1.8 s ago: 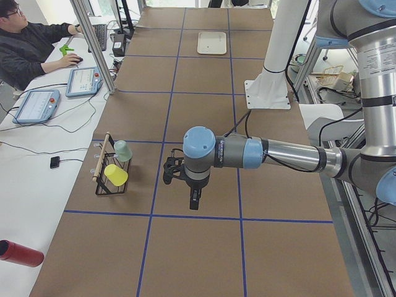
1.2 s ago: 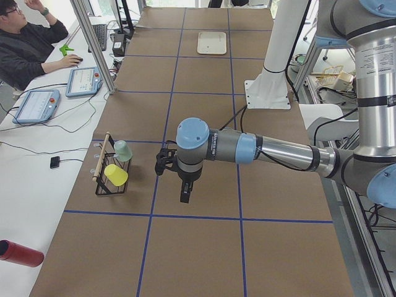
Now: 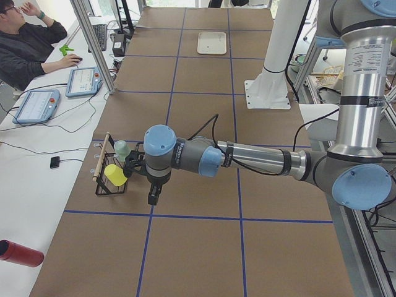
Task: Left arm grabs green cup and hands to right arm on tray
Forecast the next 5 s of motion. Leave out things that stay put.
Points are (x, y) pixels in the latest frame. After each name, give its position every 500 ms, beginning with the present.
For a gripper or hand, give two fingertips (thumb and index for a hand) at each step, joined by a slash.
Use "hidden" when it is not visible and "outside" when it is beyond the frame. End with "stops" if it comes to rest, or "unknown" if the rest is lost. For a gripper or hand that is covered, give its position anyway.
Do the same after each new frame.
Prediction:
pale green cup: (123, 151) (123, 151) (123, 151) (123, 151) (123, 151) (123, 151) (123, 151) (124, 150) (122, 150) (119, 146) (118, 141)
hand on the left: (23, 12)/(19, 7) (22, 15)/(17, 10) (21, 18)/(16, 12) (21, 21)/(16, 15) (22, 23)/(17, 17) (22, 26)/(18, 20) (21, 30)/(17, 24) (20, 29)/(16, 23) (19, 25)/(15, 19) stops
hand on the right: (76, 56)/(82, 59) (72, 54)/(79, 57) (69, 52)/(75, 54) (63, 51)/(69, 53) (56, 49)/(62, 53) (50, 48)/(55, 53) stops
robot's left gripper: (154, 200)/(161, 179) (136, 179)/(146, 160) (123, 157)/(130, 140) (117, 151)/(123, 136) (118, 149)/(123, 134) (117, 152)/(123, 138) (119, 153)/(125, 139) (121, 153)/(127, 140) (119, 153)/(123, 143) (114, 150)/(119, 140) (116, 143)/(121, 133)
robot's right gripper: (195, 1)/outside (186, 6)/(183, 1) (179, 15)/(176, 10) (177, 20)/(175, 15) stops

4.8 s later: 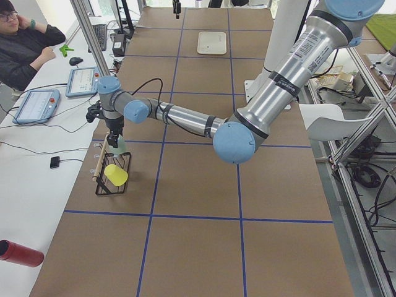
pale green cup: (117, 144) (118, 136) (120, 128) (126, 112) (131, 99) hidden hidden hidden hidden hidden hidden
robot's left gripper: (116, 147)/(120, 137) (114, 135)/(119, 126) (116, 129)/(120, 119) (123, 116)/(126, 105) (145, 90)/(145, 79) (167, 68)/(165, 56) (181, 52)/(178, 39) (191, 43)/(188, 31) (194, 40)/(190, 27) (201, 37)/(197, 24) (207, 32)/(204, 19)
robot's right gripper: (178, 21)/(175, 16) (178, 21)/(175, 16) (177, 21)/(174, 16) (175, 20)/(173, 18) (173, 15)/(174, 17) (175, 13)/(177, 21) (182, 10)/(184, 24) (192, 10)/(194, 28) (197, 13)/(199, 31) (200, 11)/(202, 30) (206, 10)/(208, 29)

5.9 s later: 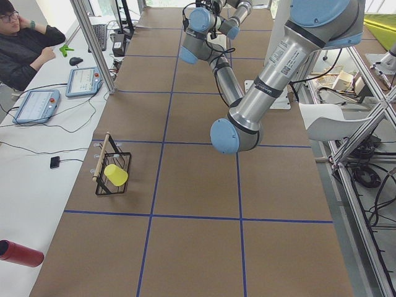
pale green cup: hidden hidden hidden hidden hidden hidden (177, 23) (176, 19) (183, 16) (191, 14) (198, 23)
hand on the left: (20, 25)/(15, 19) (20, 25)/(15, 19) (20, 25)/(15, 19) (20, 25)/(15, 19) (20, 25)/(15, 18) (19, 24)/(15, 17) (18, 22)/(13, 16) (15, 17)/(10, 12) (29, 34)/(24, 32) (46, 53)/(42, 56) (46, 55)/(42, 58)
hand on the right: (50, 48)/(55, 53) (50, 48)/(55, 53) (50, 48)/(55, 53) (50, 48)/(55, 53) (50, 48)/(55, 53) (50, 48)/(55, 53) (50, 48)/(55, 53) (50, 49)/(54, 54) (47, 49)/(52, 54) (43, 50)/(50, 54) (43, 51)/(49, 55)
robot's left gripper: (214, 30)/(210, 17) (214, 30)/(210, 17) (214, 33)/(210, 14) (214, 33)/(209, 14) (211, 35)/(207, 16) (194, 53)/(191, 34) (171, 79)/(173, 59) (151, 115)/(158, 97) (153, 166)/(164, 150) (173, 194)/(184, 177) (180, 200)/(191, 183)
robot's right gripper: (206, 11)/(207, 24) (206, 15)/(207, 20) (207, 16)/(207, 17) (206, 17)/(206, 18) (196, 25)/(196, 26) (183, 26)/(183, 26) (175, 23)/(175, 23) (175, 20)/(175, 20) (182, 19)/(182, 19) (192, 18)/(192, 17) (201, 21)/(201, 20)

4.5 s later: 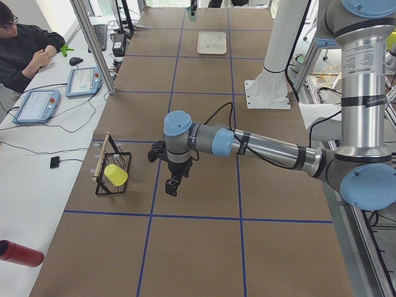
pale green cup: (192, 14) (199, 23) (205, 32) (207, 36) (208, 39) stops
robot's left gripper: (174, 194)/(185, 177) (180, 200)/(191, 183) (180, 201)/(191, 183) (183, 201)/(193, 183) (184, 201)/(193, 182) (184, 201)/(193, 182) (184, 200)/(193, 182) (184, 200)/(193, 181) (184, 201)/(193, 182) (185, 208)/(192, 188) (187, 212)/(192, 191)
robot's right gripper: (193, 18)/(193, 17) (201, 21)/(201, 21) (206, 35)/(206, 35) (209, 42)/(209, 42) (209, 43)/(209, 43) (210, 45)/(209, 44) (209, 43)/(207, 37) (202, 30)/(199, 24) (196, 16)/(192, 10) (200, 8)/(197, 3) (202, 6)/(201, 1)

